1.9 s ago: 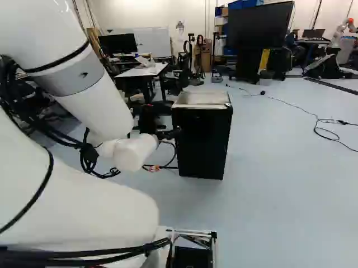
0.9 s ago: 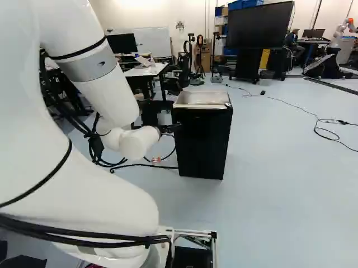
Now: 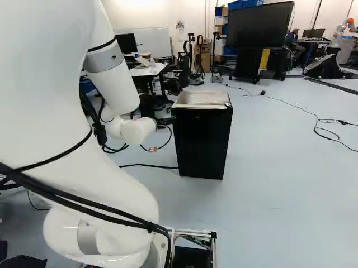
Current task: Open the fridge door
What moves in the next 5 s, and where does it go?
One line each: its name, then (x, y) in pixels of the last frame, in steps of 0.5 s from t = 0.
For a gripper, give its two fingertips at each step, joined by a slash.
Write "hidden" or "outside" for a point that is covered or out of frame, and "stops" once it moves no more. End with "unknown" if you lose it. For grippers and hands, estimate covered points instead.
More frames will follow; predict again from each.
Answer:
robot's right gripper: (151, 118)/(173, 119) (150, 115)/(171, 116) (150, 111)/(170, 114) (151, 109)/(170, 113) (151, 107)/(169, 112) (153, 104)/(168, 111) (157, 105)/(172, 113) (158, 109)/(172, 118) (160, 111)/(174, 120) (163, 110)/(176, 119) (165, 109)/(178, 118)

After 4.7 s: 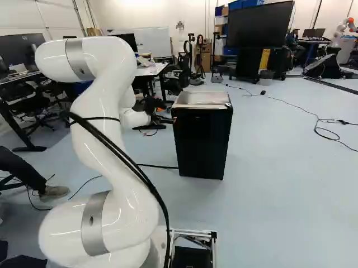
robot's right gripper: (164, 110)/(177, 119) (166, 109)/(179, 118) (168, 108)/(181, 118) (169, 108)/(181, 117) (168, 110)/(182, 115) (169, 110)/(183, 115) (170, 110)/(183, 115) (170, 109)/(183, 115) (172, 109)/(185, 115) stops

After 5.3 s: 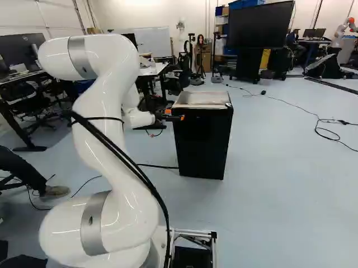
black mini fridge door: (202, 143) (202, 143) (202, 143) (202, 143) (202, 143) (203, 144) (204, 147) (205, 151) (207, 156) (211, 161) (217, 163)
robot's right gripper: (171, 112)/(185, 117) (165, 112)/(179, 117) (165, 111)/(179, 116) (167, 110)/(180, 115) (171, 110)/(184, 116) (175, 110)/(188, 117) (180, 114)/(193, 121) (188, 117)/(199, 126) (195, 122)/(206, 132) (204, 127)/(214, 139) (214, 134)/(222, 148)

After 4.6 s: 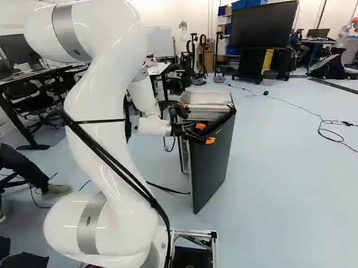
black mini fridge door: (211, 161) (218, 164) (225, 166) (229, 166) (232, 167) (235, 167) (244, 167) (251, 166) stops
robot's right gripper: (206, 128)/(216, 141) (216, 135)/(224, 151) (228, 143)/(233, 162) (230, 145)/(234, 164) (231, 143)/(235, 162) (243, 142)/(245, 162) (256, 142)/(255, 162) (268, 141)/(266, 161) (275, 140)/(272, 161) (265, 139)/(265, 160) (252, 137)/(257, 157)

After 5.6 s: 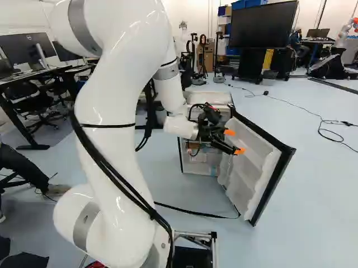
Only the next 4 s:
robot's right gripper: (235, 135)/(245, 152) (223, 132)/(236, 146) (222, 131)/(235, 145) (217, 128)/(232, 140) (208, 123)/(226, 135) (195, 120)/(215, 129) (179, 120)/(201, 126) (166, 123)/(190, 126) (158, 126)/(182, 127)

